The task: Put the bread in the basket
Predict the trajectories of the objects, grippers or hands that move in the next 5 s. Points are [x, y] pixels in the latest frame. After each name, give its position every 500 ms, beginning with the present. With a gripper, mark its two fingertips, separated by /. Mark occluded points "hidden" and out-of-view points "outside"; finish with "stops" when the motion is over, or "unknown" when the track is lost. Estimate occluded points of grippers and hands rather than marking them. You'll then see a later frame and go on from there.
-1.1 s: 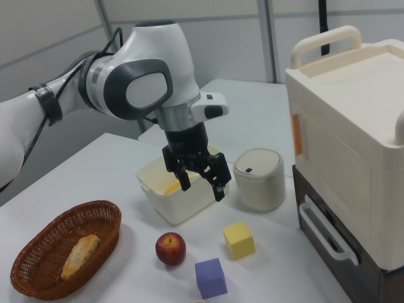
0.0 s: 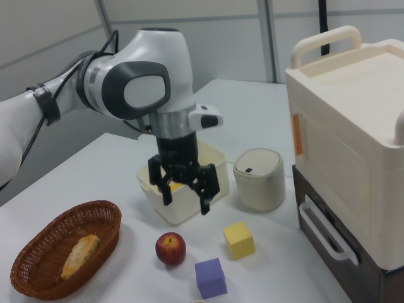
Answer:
toasted rectangular bread roll: hidden hidden hidden hidden hidden hidden [199, 302] [163, 265] [136, 241] [111, 220] [91, 216]
gripper: [205, 213]/[170, 204] [199, 247]/[162, 237] [210, 286]/[173, 276] outside/[177, 300] outside outside outside [170, 259]/[167, 258] [113, 214]/[111, 214] [73, 198]/[68, 196] [114, 193]/[90, 186]

